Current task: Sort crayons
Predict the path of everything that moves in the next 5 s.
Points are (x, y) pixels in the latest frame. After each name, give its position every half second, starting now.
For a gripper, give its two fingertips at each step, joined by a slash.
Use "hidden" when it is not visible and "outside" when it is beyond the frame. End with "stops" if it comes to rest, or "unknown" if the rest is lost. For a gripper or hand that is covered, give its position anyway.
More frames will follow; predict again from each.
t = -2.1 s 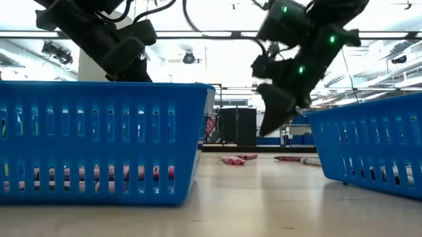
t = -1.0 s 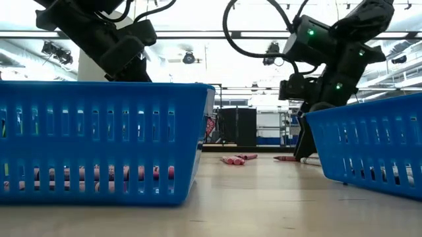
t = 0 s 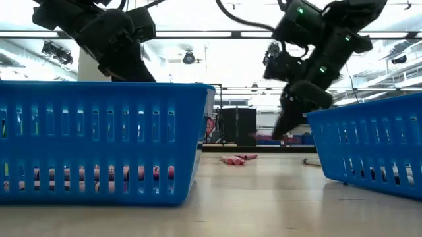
red crayon: (274, 138) (247, 98) (230, 63) (225, 51) (219, 39) (216, 32) (215, 31) (215, 31) (216, 33) (169, 67) (73, 71)
robot's left gripper: (161, 97)/(160, 93) (169, 89)/(169, 82) (178, 75)/(178, 68) (184, 56)/(180, 50) (192, 36)/(190, 27) (194, 30)/(191, 22) (202, 20)/(200, 12) (206, 18)/(205, 13) (206, 20)/(206, 19) (166, 52)/(165, 50) (87, 48)/(85, 45)
robot's right gripper: (273, 138)/(273, 137) (247, 101)/(247, 101) (229, 61)/(229, 61) (218, 41)/(218, 41) (216, 33)/(216, 33) (215, 31)/(215, 31) (213, 29)/(214, 30) (214, 31)/(214, 31) (214, 31)/(214, 32) (223, 53)/(224, 53) (227, 70)/(228, 70)

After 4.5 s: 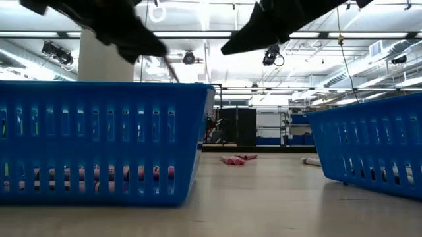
red crayon: (169, 67) (73, 71) (15, 74) hidden hidden hidden hidden hidden hidden hidden hidden
robot's left gripper: (166, 52)/(165, 50) (87, 48)/(85, 45) (5, 77)/(4, 75) outside outside outside (29, 90)/(28, 86) (110, 113)/(111, 111) (196, 108)/(200, 106) (211, 120)/(217, 118) (215, 116)/(219, 115)
robot's right gripper: (223, 53)/(224, 53) (227, 70)/(228, 70) (222, 82)/(222, 83) (217, 79)/(217, 80) (217, 79)/(217, 80) (216, 77)/(216, 78) (215, 74)/(215, 75) (231, 102)/(233, 103) (268, 129)/(269, 128) (316, 143)/(316, 141) (413, 138)/(401, 138)

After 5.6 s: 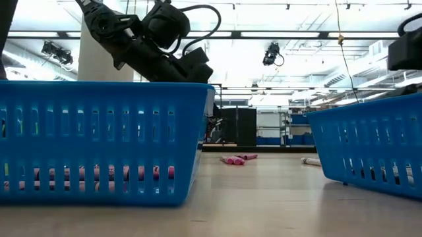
dark red crayon: (241, 157) (241, 157) (241, 157) (241, 157) (241, 157) (241, 157) (241, 157) (241, 157) (239, 157) (232, 157) (230, 157)
pink crayon: (227, 160) (227, 160) (227, 160) (227, 160) (227, 160) (227, 160) (227, 160) (227, 160) (223, 160) (206, 160) (195, 161)
crimson crayon: (251, 157) (251, 157) (251, 157) (251, 157) (251, 157) (251, 157) (251, 157) (251, 157) (253, 157) (262, 157) (271, 157)
robot's left gripper: (215, 114)/(220, 113) (215, 115)/(219, 114) (218, 101)/(222, 98) (216, 80)/(220, 77) (211, 76)/(214, 73) (217, 77)/(220, 72) (231, 109)/(236, 106) (237, 139)/(244, 139) (236, 149)/(242, 150) (228, 158)/(234, 160) (225, 162)/(226, 162)
robot's right gripper: outside outside outside outside (414, 67)/(409, 70) outside/(414, 107) (345, 84)/(342, 85) (332, 82)/(331, 82) (329, 82)/(328, 82) (329, 81)/(328, 81) (337, 99)/(335, 98)

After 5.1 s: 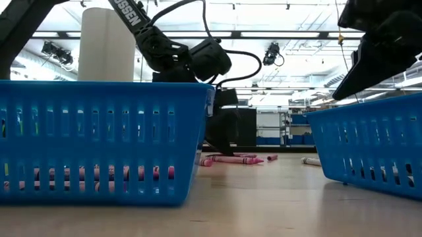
dark red crayon: (229, 157) hidden (91, 78) hidden hidden hidden hidden hidden hidden hidden hidden
pink crayon: (193, 161) (198, 161) (197, 161) (197, 161) (197, 161) (197, 161) (197, 161) (197, 161) (197, 161) (197, 161) (192, 135)
robot's left gripper: (225, 159)/(225, 159) (197, 121)/(197, 121) (106, 85)/(105, 85) (16, 95)/(16, 95) outside (23, 97)/(24, 97) (135, 103)/(133, 103) (193, 134)/(192, 133) (200, 160)/(197, 161) (193, 168)/(190, 169) (179, 156)/(178, 156)
robot's right gripper: (336, 98)/(335, 98) (336, 97)/(334, 98) (330, 93)/(329, 93) (326, 89)/(326, 90) (323, 89)/(323, 90) (318, 90)/(318, 90) (314, 85)/(314, 86) (311, 82)/(311, 83) (304, 84)/(304, 85) stops

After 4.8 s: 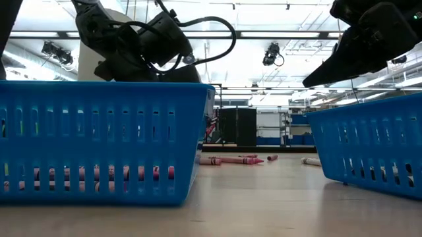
pink crayon: (194, 161) (188, 82) hidden hidden (86, 177) stops
dark red crayon: (247, 157) (247, 157) (247, 157) (247, 157) (247, 157) (247, 157) (247, 157) (247, 157) (239, 156) (224, 149) hidden
robot's left gripper: (188, 168)/(188, 168) (184, 84)/(183, 83) (126, 82)/(124, 79) (134, 99)/(122, 79) (191, 80)/(182, 61) (215, 109)/(214, 99) (239, 119)/(243, 115) (251, 142)/(259, 143) (237, 158)/(240, 158) (223, 152)/(224, 152) (175, 119)/(175, 120)
robot's right gripper: (304, 84)/(304, 85) (304, 84)/(304, 85) (303, 82)/(303, 83) (302, 80)/(302, 82) (302, 80)/(302, 81) (302, 80)/(301, 81) (301, 79)/(301, 80) (302, 78)/(302, 79) (306, 73)/(305, 75) stops

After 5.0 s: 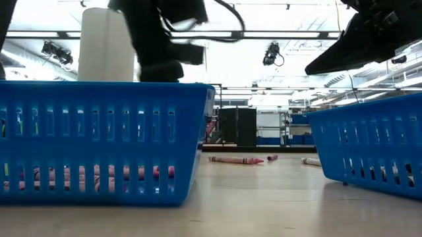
robot's left gripper: (175, 119)/(175, 120) (101, 90)/(100, 91) (43, 85)/(43, 86) (7, 110)/(7, 111) outside (56, 92)/(58, 92) (133, 118)/(133, 119) (195, 131)/(196, 131) (251, 112)/(255, 110) (269, 150)/(276, 151) (262, 169)/(263, 169)
robot's right gripper: (307, 70)/(306, 72) (305, 67)/(305, 69) (304, 64)/(303, 66) (304, 64)/(303, 67) (304, 64)/(303, 67) (301, 66)/(301, 68) stops

